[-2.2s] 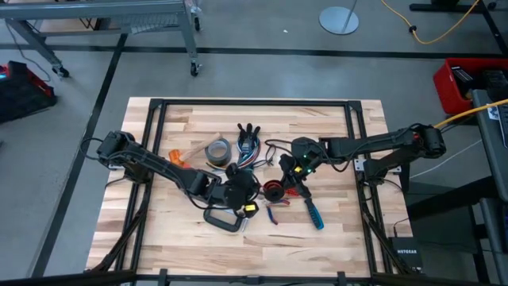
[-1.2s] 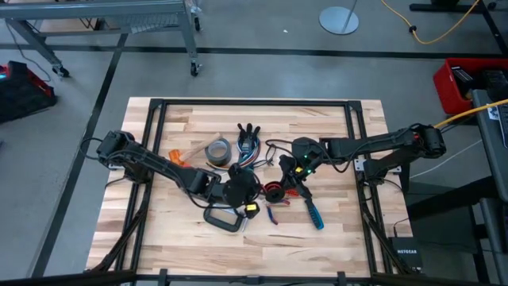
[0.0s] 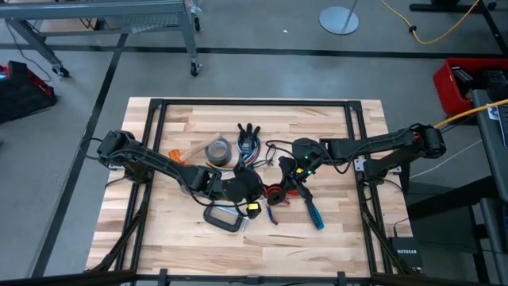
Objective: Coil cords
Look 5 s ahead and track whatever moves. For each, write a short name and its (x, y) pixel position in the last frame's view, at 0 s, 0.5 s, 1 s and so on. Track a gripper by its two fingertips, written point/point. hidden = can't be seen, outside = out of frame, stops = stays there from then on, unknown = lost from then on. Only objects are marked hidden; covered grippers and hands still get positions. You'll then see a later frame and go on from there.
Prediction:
black spool of red wire: (275, 194) (275, 193) (275, 173) (282, 164) (289, 155) (293, 150) stops
robot's left gripper: (268, 187)/(268, 187) (268, 186)/(268, 186) (268, 172)/(268, 172) (272, 163)/(272, 163) (280, 158)/(280, 158) (280, 158)/(280, 158) (280, 158)/(280, 158) (278, 159)/(278, 159) (275, 160)/(275, 160) (266, 153)/(266, 153) (259, 150)/(259, 150)
robot's right gripper: (276, 192)/(276, 192) (276, 192)/(276, 192) (277, 173)/(277, 173) (281, 164)/(281, 164) (292, 157)/(292, 157) (299, 157)/(299, 157) (298, 155)/(299, 154) (297, 155)/(300, 154) (298, 154)/(301, 154) (301, 154)/(304, 154) (305, 148)/(308, 150)

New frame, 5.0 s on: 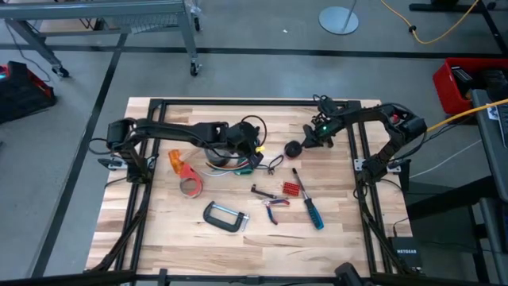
robot's left gripper: (259, 150)/(259, 150) (256, 142)/(256, 142) (242, 132)/(242, 132) (198, 145)/(198, 145) (197, 168)/(197, 168) (210, 185)/(210, 185) (206, 196)/(206, 197) (202, 196)/(202, 196) (209, 168)/(209, 168) (210, 153)/(210, 153) (210, 153)/(210, 153)
robot's right gripper: (305, 148)/(308, 150) (308, 145)/(312, 146) (311, 131)/(313, 132) (323, 122)/(324, 120) (344, 139)/(344, 135) (340, 147)/(340, 143) (338, 144)/(337, 140) (356, 136)/(353, 130) (360, 131)/(357, 125) (341, 112)/(340, 108) (317, 140)/(315, 134)

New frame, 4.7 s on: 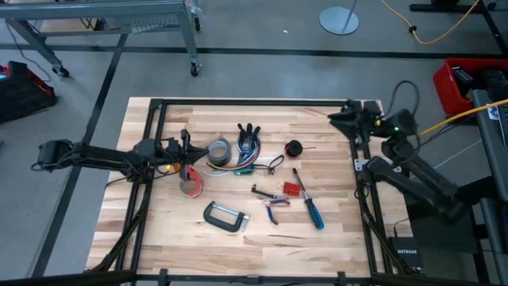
robot's left gripper: (210, 152)/(210, 152) (210, 153)/(210, 153) (211, 155)/(211, 155) (211, 155)/(211, 155) (212, 159)/(212, 159) (208, 167)/(208, 167) (203, 166)/(203, 166) (201, 161)/(201, 161) (197, 157)/(197, 157) stops
robot's right gripper: (331, 119)/(329, 114) (309, 151)/(307, 145) (303, 166)/(302, 161) (303, 171)/(302, 165) (305, 175)/(306, 170) (307, 176)/(308, 171) (307, 173)/(307, 167) (310, 168)/(310, 163) (313, 166)/(312, 160) stops

